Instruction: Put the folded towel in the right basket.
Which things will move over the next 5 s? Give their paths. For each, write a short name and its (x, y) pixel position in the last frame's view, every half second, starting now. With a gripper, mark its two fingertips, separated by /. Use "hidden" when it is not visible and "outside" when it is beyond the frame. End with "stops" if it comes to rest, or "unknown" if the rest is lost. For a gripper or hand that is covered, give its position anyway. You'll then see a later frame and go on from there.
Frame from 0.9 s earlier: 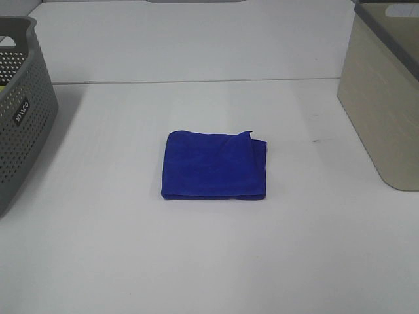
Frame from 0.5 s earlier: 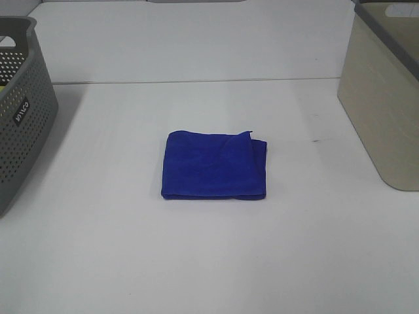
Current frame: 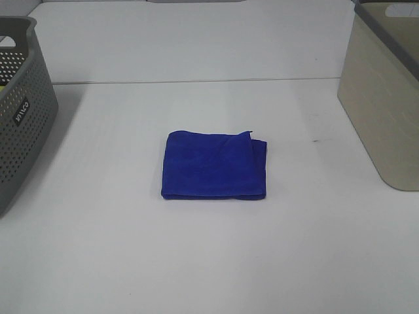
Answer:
black robot gripper: outside outside outside outside outside outside outside (384, 61)/(418, 73) (309, 99)/(349, 115) (235, 139)/(280, 157) (235, 149)/(278, 165)

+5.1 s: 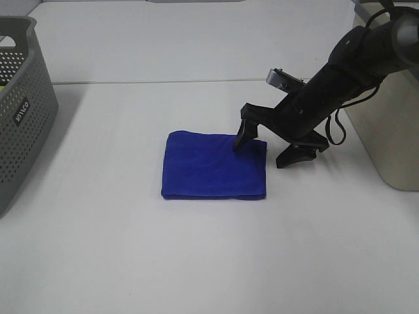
folded blue towel: (214, 166) (199, 168) hidden hidden hidden hidden hidden hidden hidden hidden hidden
black robot gripper: (235, 150)/(278, 166) (211, 162)/(241, 167) outside outside outside outside outside outside outside outside outside

